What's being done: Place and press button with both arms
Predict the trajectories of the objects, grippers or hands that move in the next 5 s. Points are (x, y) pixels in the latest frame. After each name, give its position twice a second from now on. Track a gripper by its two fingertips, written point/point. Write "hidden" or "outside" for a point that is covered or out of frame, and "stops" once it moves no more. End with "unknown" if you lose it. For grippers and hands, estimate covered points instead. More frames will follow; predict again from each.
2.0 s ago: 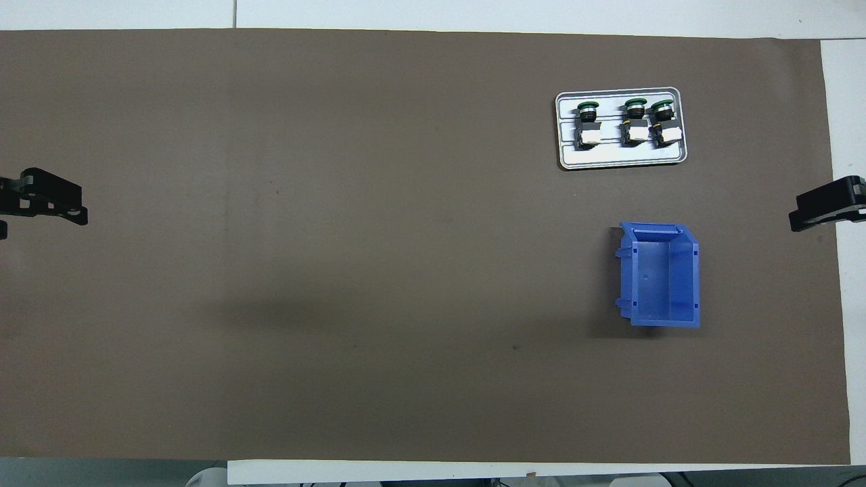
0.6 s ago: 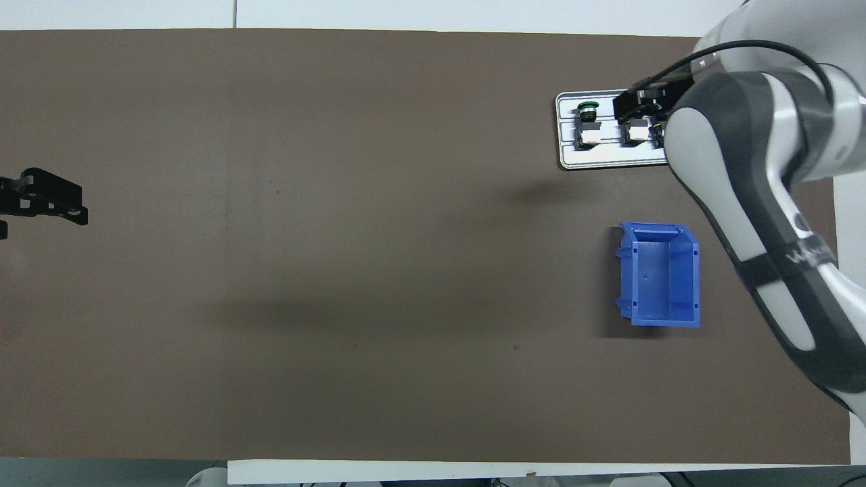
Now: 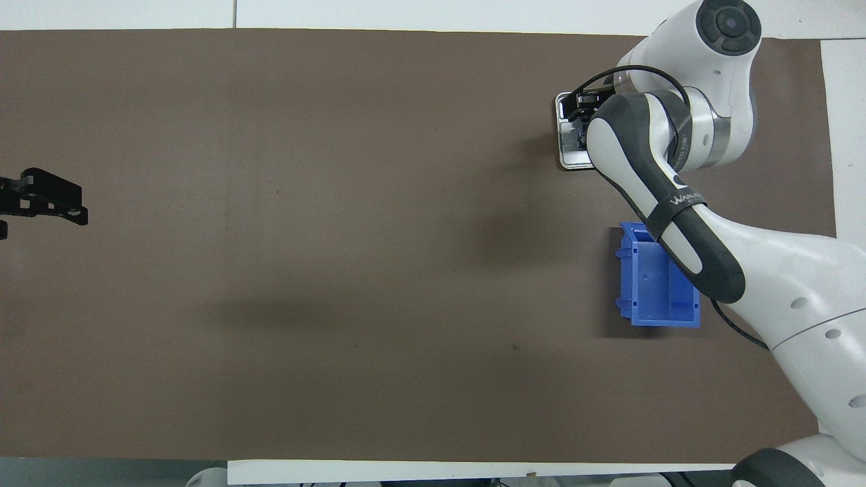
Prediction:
green push button: hidden hidden hidden hidden (590, 130) hidden hidden hidden hidden hidden (398, 252)
robot's left gripper: (78, 217)/(2, 230) (78, 217)/(2, 230) (78, 217)/(2, 230) (78, 217)/(2, 230) (79, 217)/(3, 230) (78, 217)/(2, 230) (77, 216)/(1, 231) (78, 216)/(2, 232) (76, 220)/(1, 237) (78, 219)/(3, 236) (119, 197)/(56, 240)
robot's right gripper: (613, 110)/(570, 114) (608, 123)/(568, 127) (598, 131)/(573, 134) (613, 131)/(591, 134) (561, 186)/(536, 182) (479, 241)/(458, 228) (421, 256)/(415, 234) (390, 258)/(387, 237) (390, 259)/(387, 236) (401, 250)/(395, 210) (558, 213)/(522, 168)

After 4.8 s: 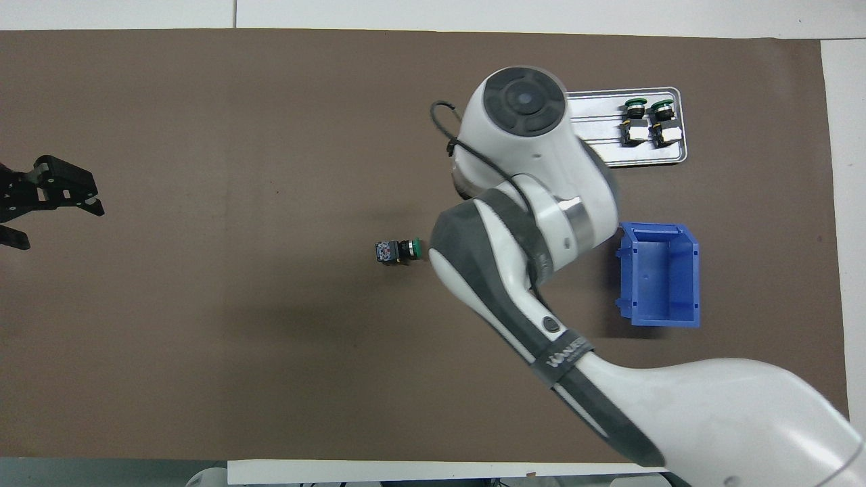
robot's left gripper: (91, 210)/(19, 240) (168, 192)/(119, 245) (269, 196)/(248, 254) (344, 207)/(337, 261) (357, 207)/(355, 259) (382, 216)/(383, 266) (388, 218)/(395, 263) (397, 220)/(404, 265) (402, 225)/(409, 267) (405, 236)/(409, 259) (406, 236)/(409, 253)
robot's right gripper: (472, 227)/(454, 176) (656, 201)/(602, 169) (789, 204)/(721, 187) (826, 218)/(753, 209) (857, 219)/(784, 213) stops

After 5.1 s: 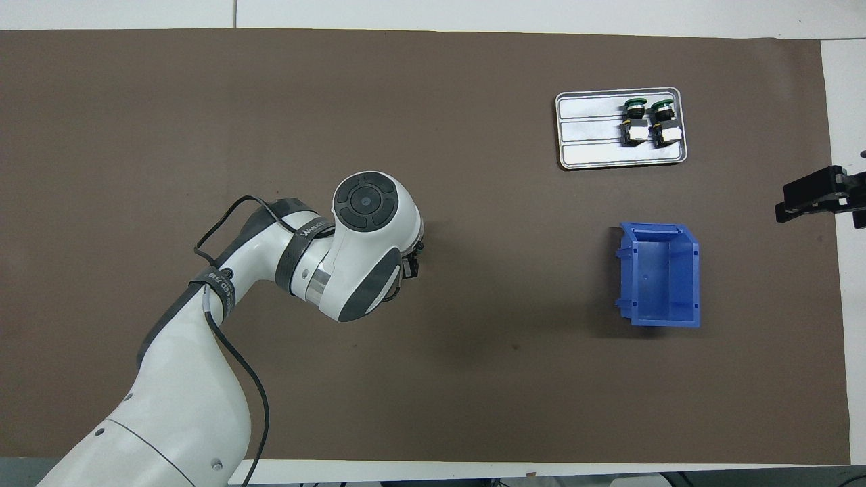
green push button: hidden (392, 221) (394, 209) (396, 198) (396, 193) (388, 200) (386, 209) (388, 214) (387, 218) stops
robot's left gripper: (406, 234)/(409, 250) (395, 212)/(399, 230) (391, 203)/(395, 220) (401, 187)/(406, 205) (390, 181)/(395, 199) (392, 191)/(397, 209) (383, 194)/(388, 212) (390, 201)/(395, 218) (386, 207)/(391, 224) stops

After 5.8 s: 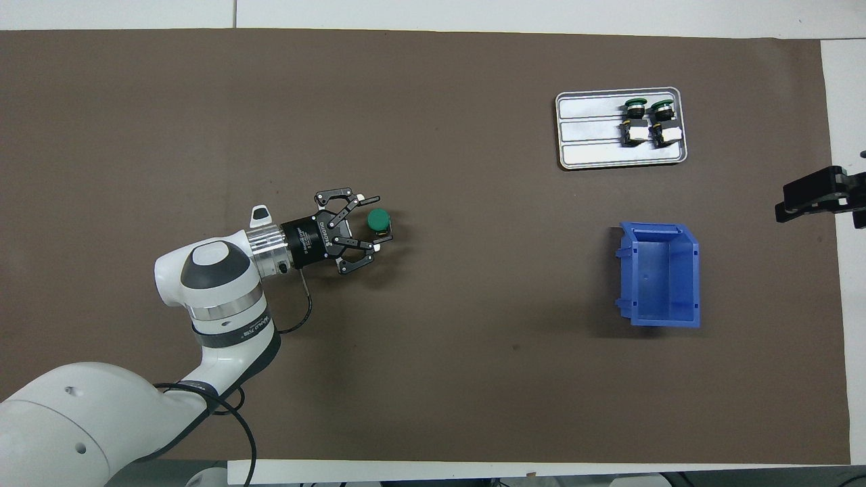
robot's left gripper: (375, 198)/(387, 233) (374, 195)/(387, 233) (379, 211)/(388, 241) (376, 212)/(380, 240) (372, 221)/(370, 244) (353, 229)/(348, 241) (323, 221)/(320, 224) (361, 216)/(361, 216) (378, 215)/(377, 216) stops

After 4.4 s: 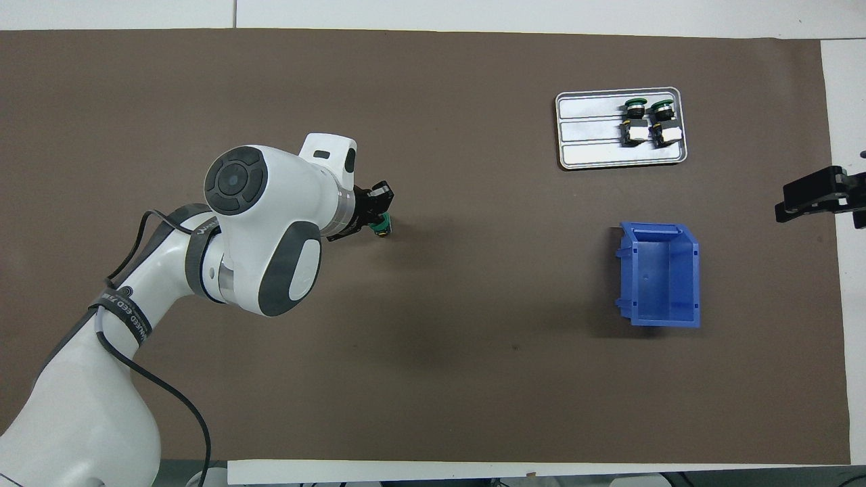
robot's left gripper: (377, 216)/(377, 216) (378, 215)/(378, 215) (371, 210)/(369, 211) (306, 178)/(294, 190) (195, 175)/(157, 204) (79, 202)/(13, 230) (19, 206)/outside (3, 205)/outside (7, 201)/outside (38, 198)/outside (40, 201)/outside
robot's right gripper: (854, 219)/(781, 213) (854, 219)/(781, 213) (854, 219)/(781, 213) (854, 219)/(781, 213) (852, 227)/(779, 222) (734, 215)/(661, 217) (505, 228)/(440, 222) (397, 225)/(342, 224) (402, 222)/(353, 223) (394, 222)/(372, 224) (432, 192)/(414, 193)

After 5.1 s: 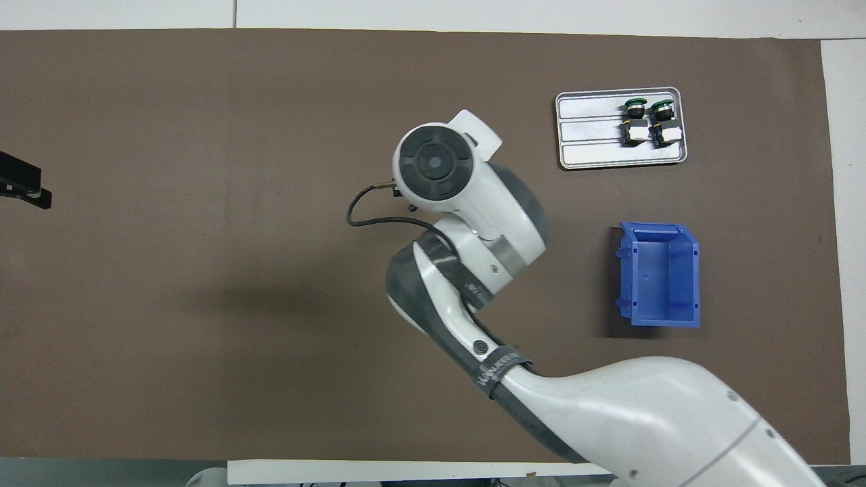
green push button: hidden hidden (692, 241) (673, 247) (666, 249) stops
robot's right gripper: (447, 186)/(427, 188) (622, 219)/(601, 224) (696, 246)/(676, 251) (674, 253)/(655, 257) (669, 255)/(651, 259) (670, 255)/(648, 260) (677, 250)/(646, 258) (733, 226)/(675, 238) (817, 213)/(744, 228) (832, 206)/(758, 220) (835, 194)/(760, 208)

